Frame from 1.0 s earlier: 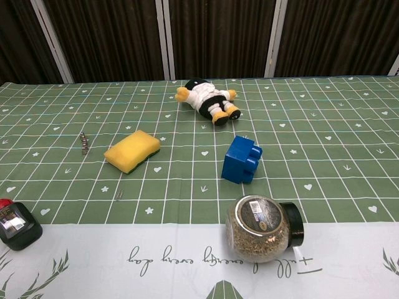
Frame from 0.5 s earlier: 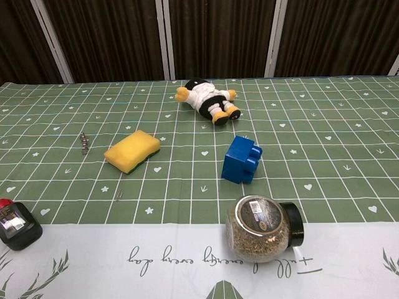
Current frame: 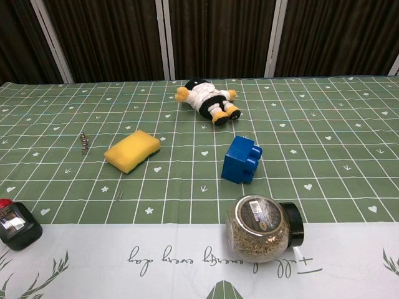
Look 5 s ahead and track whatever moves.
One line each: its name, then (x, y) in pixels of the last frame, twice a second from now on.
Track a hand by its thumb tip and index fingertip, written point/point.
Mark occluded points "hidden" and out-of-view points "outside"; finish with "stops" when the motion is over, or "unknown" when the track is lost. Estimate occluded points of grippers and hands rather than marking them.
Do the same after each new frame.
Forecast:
small metal chain: (84, 143) (84, 143) (84, 143) (84, 143) (84, 143) (84, 143) (84, 143) (85, 145) (91, 134) (103, 109) (124, 122)
five-fingered robot hand: outside (0, 118)/(12, 101) (35, 124)/(48, 111) (60, 131)/(70, 121) (65, 134)/(76, 124) (71, 137)/(81, 128) (76, 138)/(84, 132) (79, 141)/(84, 136) (84, 129)/(89, 123) (99, 98)/(105, 94) (122, 106)/(128, 104)

